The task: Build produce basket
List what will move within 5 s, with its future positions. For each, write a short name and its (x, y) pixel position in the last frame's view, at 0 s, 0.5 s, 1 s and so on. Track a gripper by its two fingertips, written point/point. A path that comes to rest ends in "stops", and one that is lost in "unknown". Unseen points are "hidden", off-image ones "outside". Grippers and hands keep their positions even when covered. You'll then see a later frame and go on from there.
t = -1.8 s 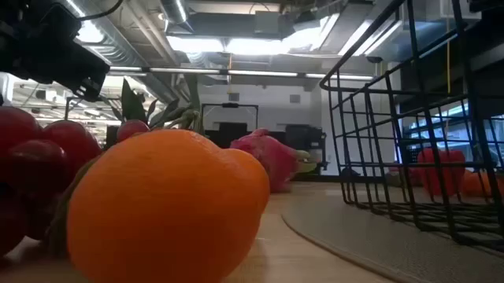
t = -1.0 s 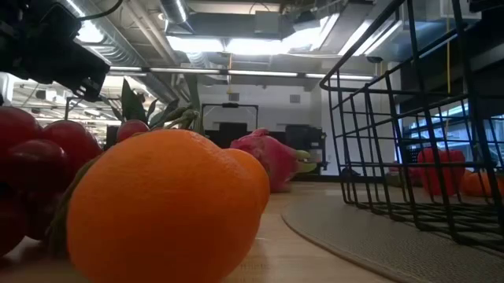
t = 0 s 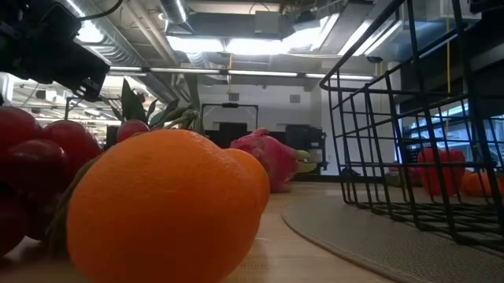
robot's left gripper: (107, 67)/(103, 64) (107, 67)/(103, 64) (107, 67)/(103, 64) (107, 67)/(103, 64) (114, 57)/(111, 54) (125, 39)/(123, 36) (132, 58)/(132, 56) stops
robot's right gripper: outside outside outside (410, 28)/(410, 28) (378, 24)/(378, 24) (360, 30)/(360, 30) (341, 39)/(344, 46) (323, 82)/(319, 84) (304, 135)/(299, 133) (305, 160)/(298, 156) (306, 169)/(302, 166)

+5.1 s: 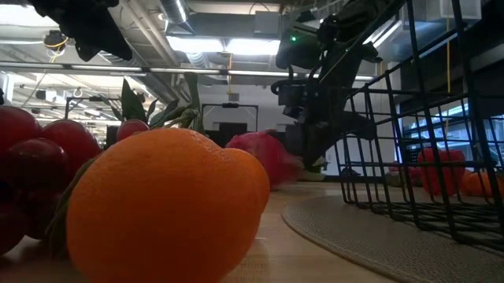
pink dragon fruit: (265, 160) (264, 127) (283, 73) (302, 36) (380, 20) (487, 38) (495, 86) (501, 128) (501, 146) stops
robot's left gripper: (135, 57)/(134, 55) (135, 57)/(134, 54) (135, 56)/(134, 54) (151, 33)/(150, 30) (180, 21)/(180, 18) (198, 23)/(197, 20) stops
robot's right gripper: (305, 168)/(305, 167) (305, 124)/(305, 124) (325, 63)/(325, 63) (352, 24)/(352, 24) outside outside outside outside outside outside outside

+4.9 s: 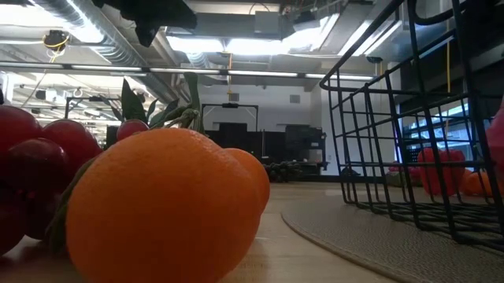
pink dragon fruit: (500, 143) (500, 147) (501, 151) (501, 156) stops
robot's left gripper: (198, 21)/(198, 18) (198, 21)/(198, 18) (198, 18)/(197, 15) (198, 18)/(197, 15) (198, 19)/(197, 16) (185, 9)/(185, 9) (124, 52)/(124, 52) (94, 58)/(97, 56) (83, 82)/(93, 80) (92, 120)/(102, 122) (84, 159)/(93, 161)
robot's right gripper: outside outside outside outside outside (431, 10)/(427, 16) outside outside outside outside outside

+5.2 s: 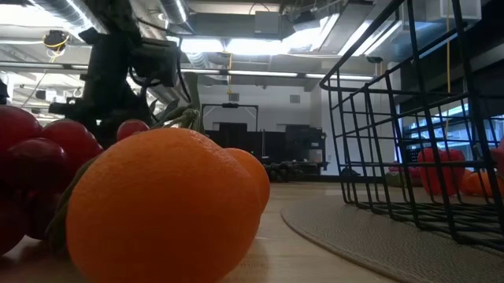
dark purple eggplant: hidden hidden hidden hidden (154, 66) (171, 51) (189, 36) (201, 26) (205, 23) stops
robot's left gripper: (87, 167)/(96, 169) (83, 174)/(93, 176) (72, 182)/(82, 184) (103, 169)/(104, 169) (197, 73)/(198, 72) (223, 22)/(223, 21) (237, 18)/(237, 16) (248, 15)/(248, 14) stops
robot's right gripper: outside outside outside outside outside outside outside (279, 13)/(275, 13) (257, 13)/(254, 13) (251, 9)/(249, 8) (250, 9)/(250, 9)

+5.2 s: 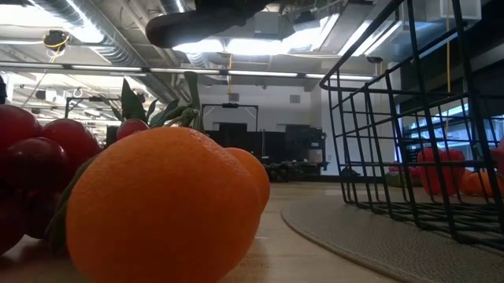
dark purple eggplant: (203, 20) (222, 37) (268, 21) hidden hidden hidden (340, 5) (377, 17) hidden hidden hidden
robot's left gripper: (247, 19)/(247, 7) (237, 28)/(237, 16) (223, 23)/(223, 13) (218, 6)/outside outside outside outside outside outside stops
robot's right gripper: (249, 9)/(249, 9) (261, 21)/(261, 21) (304, 11)/(304, 11) outside outside outside outside outside outside outside outside

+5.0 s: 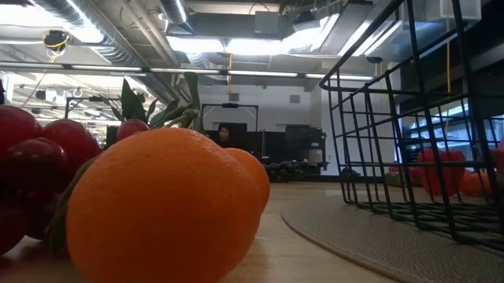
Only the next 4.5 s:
robot's left gripper: outside outside outside outside outside outside outside outside (181, 11)/outside (132, 42)/(139, 36)

